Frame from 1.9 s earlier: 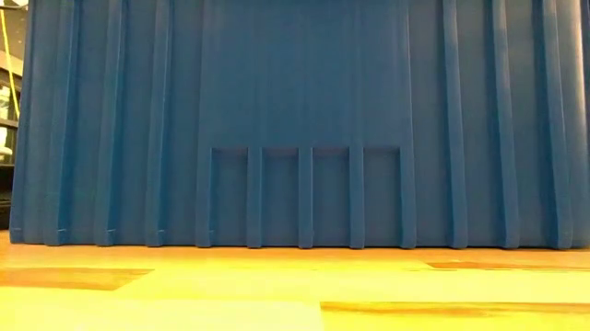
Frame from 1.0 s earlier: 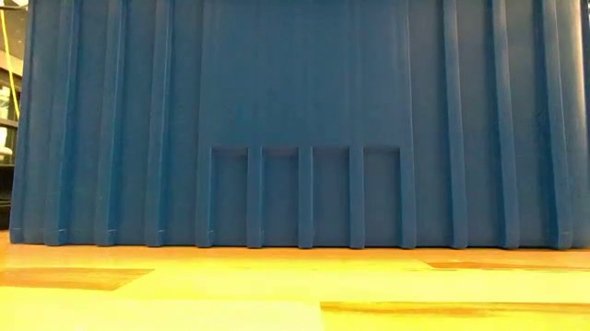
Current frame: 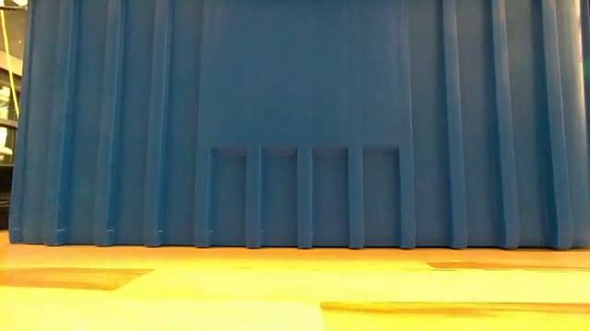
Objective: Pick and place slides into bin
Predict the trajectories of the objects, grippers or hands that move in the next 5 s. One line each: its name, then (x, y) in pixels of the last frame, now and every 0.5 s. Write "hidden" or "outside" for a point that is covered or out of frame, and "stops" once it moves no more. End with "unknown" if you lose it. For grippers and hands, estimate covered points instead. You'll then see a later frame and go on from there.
blue ribbed plastic bin: (303, 121) (296, 122) (289, 122) stops

